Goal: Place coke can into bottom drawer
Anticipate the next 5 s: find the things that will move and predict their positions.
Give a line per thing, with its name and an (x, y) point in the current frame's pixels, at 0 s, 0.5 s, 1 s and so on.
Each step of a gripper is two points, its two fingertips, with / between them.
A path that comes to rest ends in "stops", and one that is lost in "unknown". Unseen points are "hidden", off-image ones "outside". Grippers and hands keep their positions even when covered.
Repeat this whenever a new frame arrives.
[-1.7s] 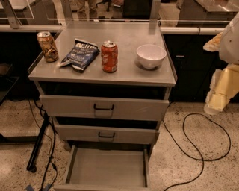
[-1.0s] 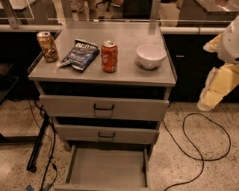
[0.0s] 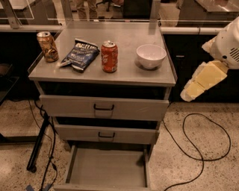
robot gripper with yellow fingers: (185, 97)/(203, 47) (170, 91)/(194, 48) (156, 86)/(185, 49) (153, 86)/(184, 50) (145, 87)/(177, 54) (133, 79)/(166, 50) (128, 76)/(160, 50) (123, 75)/(155, 50) (116, 75)/(148, 49) (109, 74)/(140, 49) (104, 71)/(134, 47)

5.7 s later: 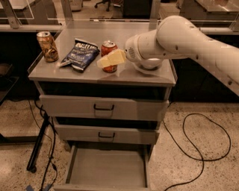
red coke can: (109, 57) (109, 57) (109, 57) (108, 57) (102, 59) (102, 58) (102, 58) (102, 58) (103, 58) (106, 66) (111, 81)
robot gripper with yellow fingers: (99, 64)/(126, 43) (93, 64)/(120, 44) (87, 63)/(114, 45) (87, 62)/(113, 45) (93, 57)/(106, 48) (93, 57)/(107, 47) (94, 57)/(107, 47) (93, 57)/(107, 47) (93, 57)/(108, 47) (96, 65)/(111, 55) (100, 81)/(116, 70)

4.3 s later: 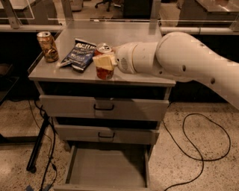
red coke can: (105, 62) (109, 76) (111, 83) (111, 89) (110, 107) (110, 121) (111, 128) (112, 136) (113, 145) (113, 154) (113, 156)
robot gripper with yellow fingers: (94, 60)/(109, 50) (99, 75)/(114, 65) (100, 82)/(116, 71) (100, 87)/(115, 77) (100, 105)/(114, 96) (100, 119)/(114, 110) (101, 126)/(115, 118) (103, 134)/(115, 126) (104, 142)/(116, 136) (105, 151)/(116, 145) (105, 153)/(116, 147)

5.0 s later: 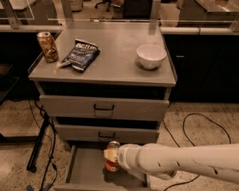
red coke can: (113, 156) (113, 162) (113, 166) (112, 169) (112, 170) (112, 169) (111, 167) (111, 166) (112, 168) stops
robot gripper with yellow fingers: (105, 153)/(116, 147) (106, 158)/(116, 153) (106, 162)/(116, 156) (105, 164)/(116, 159) (106, 165)/(116, 161) (106, 164)/(116, 160) (106, 162)/(116, 159) (107, 161)/(116, 159) (108, 163)/(117, 161) stops

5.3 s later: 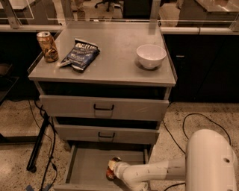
red coke can: (114, 168) (109, 168) (107, 168) (107, 169) (106, 169) (107, 169) (108, 169) stops
robot gripper with yellow fingers: (109, 163)/(118, 162) (105, 163)/(114, 161) (103, 163)/(112, 161) (103, 163)/(112, 162) (102, 163)/(111, 162) (103, 163)/(112, 162) (105, 163)/(113, 163) (105, 163)/(114, 164) (104, 164)/(114, 164) stops

